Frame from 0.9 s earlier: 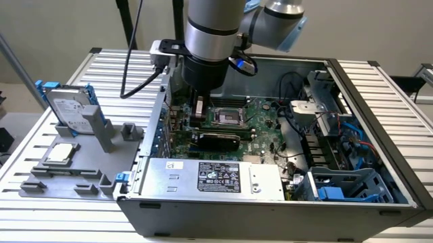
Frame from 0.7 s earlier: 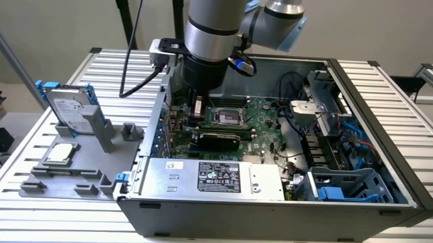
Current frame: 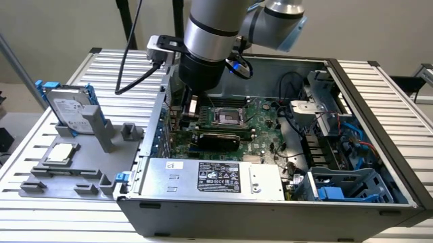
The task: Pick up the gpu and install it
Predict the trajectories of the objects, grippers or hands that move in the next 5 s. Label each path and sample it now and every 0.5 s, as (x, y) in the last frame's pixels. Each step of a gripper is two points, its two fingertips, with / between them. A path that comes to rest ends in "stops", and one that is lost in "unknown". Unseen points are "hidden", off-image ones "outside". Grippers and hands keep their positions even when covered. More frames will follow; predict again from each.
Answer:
gripper: (184, 125)/(184, 125) (178, 125)/(178, 125) (174, 125)/(174, 125) stops

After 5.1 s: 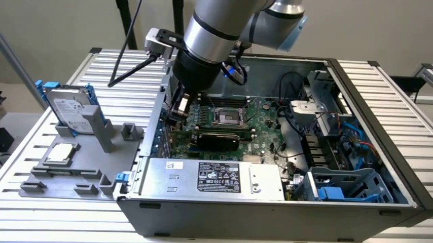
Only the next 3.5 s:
gripper: (171, 123)/(171, 124) (171, 124)/(171, 124) (171, 123)/(171, 123) (173, 120)/(173, 121) (181, 122)/(181, 122) (189, 124)/(188, 124) (197, 124)/(197, 125) (208, 125)/(208, 125)

